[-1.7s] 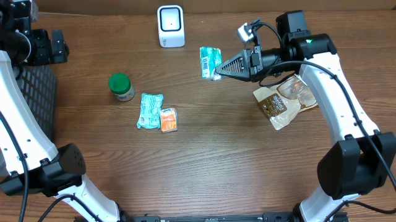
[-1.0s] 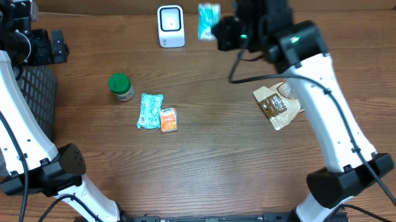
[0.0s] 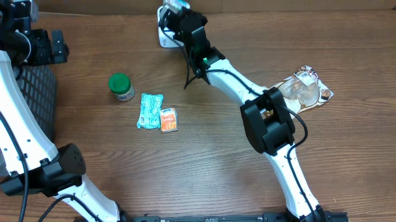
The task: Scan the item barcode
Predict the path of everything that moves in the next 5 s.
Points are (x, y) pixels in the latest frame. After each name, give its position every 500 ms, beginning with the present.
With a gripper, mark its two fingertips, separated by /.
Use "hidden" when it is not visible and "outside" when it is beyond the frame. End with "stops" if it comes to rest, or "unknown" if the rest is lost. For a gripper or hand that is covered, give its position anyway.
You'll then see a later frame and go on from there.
small teal tissue pack: (178, 5) (174, 11) (176, 6) (185, 7) (218, 33) (251, 60) (268, 76) (268, 78) hidden (267, 79) (267, 79)
robot's right gripper: (184, 11)/(184, 11) (178, 15)/(179, 15) (176, 16)/(176, 16) (208, 8)/(208, 8) (281, 56)/(281, 56) (274, 80)/(275, 80) (272, 83)/(272, 83) (268, 81)/(273, 85) (242, 75)/(259, 86) (193, 93)/(216, 96) (169, 119)/(186, 119)

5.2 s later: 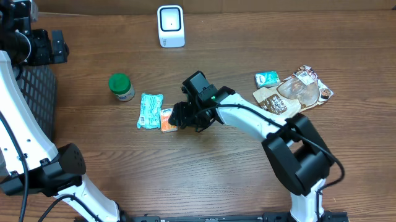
small orange tissue pack: (169, 120) (173, 120) (178, 120) (183, 121) (183, 121) (198, 112) (204, 95) (195, 79) (197, 82) (202, 96) hidden
robot's right gripper: (172, 122)/(186, 123) (178, 127)/(182, 127) (187, 127)/(187, 127) (190, 125)/(198, 125) (187, 123)/(193, 123) (194, 129)/(194, 129) (213, 96)/(213, 96) (203, 88)/(203, 88) (203, 88)/(203, 88) (210, 101)/(210, 101) (222, 23)/(222, 23)

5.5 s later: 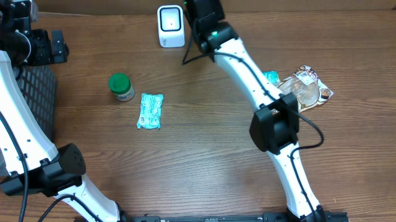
small orange tissue pack: hidden hidden hidden hidden (223, 19) (275, 76) (282, 92) (283, 96) stops
robot's right gripper: outside (181, 19)/(181, 19) (183, 18)/(183, 18) (187, 25)/(187, 25) (251, 41)/(251, 41) (284, 80)/(284, 80) (281, 95)/(286, 99) (274, 85)/(289, 91) (252, 80)/(270, 85) (228, 85)/(249, 88) (220, 87)/(242, 88)

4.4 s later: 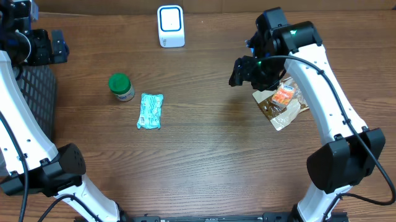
flat teal wipes packet: (150, 111) (150, 111) (150, 111) (150, 111) (150, 111) (150, 111) (150, 111) (150, 111) (152, 111) (172, 118) (190, 125)
robot's right gripper: (232, 84)/(252, 87) (221, 86)/(242, 87) (219, 84)/(240, 86) (215, 81)/(234, 83) (176, 85)/(194, 86) (148, 111)/(166, 110) (146, 105)/(163, 104) (148, 99)/(161, 97) (154, 101)/(156, 100) (189, 106)/(192, 106) (205, 124)/(220, 122)

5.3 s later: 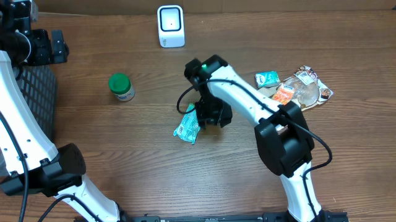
flat teal wipes packet: (189, 125) (184, 125) (183, 124) (183, 123) (183, 123) (183, 123) (183, 124) (180, 123) (184, 104) (196, 81) (208, 65)
robot's right gripper: (205, 130)/(220, 127) (182, 141)/(196, 138) (174, 131)/(192, 128) (197, 96)/(219, 92) (206, 107)/(223, 105) (198, 115)/(214, 113) (185, 121)/(196, 120) (189, 123)/(190, 123) (194, 107)/(194, 107) (212, 74)/(212, 74) (220, 81)/(220, 81)

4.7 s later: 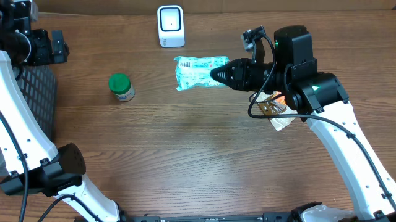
flat teal wipes packet: (202, 72) (213, 60) hidden hidden hidden (173, 5) (173, 12) (172, 4) (211, 18) (260, 38) (300, 59)
robot's right gripper: (215, 75)/(215, 75) (225, 72)/(225, 72) outside outside (178, 2)/(178, 2) (180, 3)/(180, 3) (181, 12)/(181, 10) outside (182, 2)/(182, 2) (273, 17)/(273, 17) (317, 60)/(317, 61)

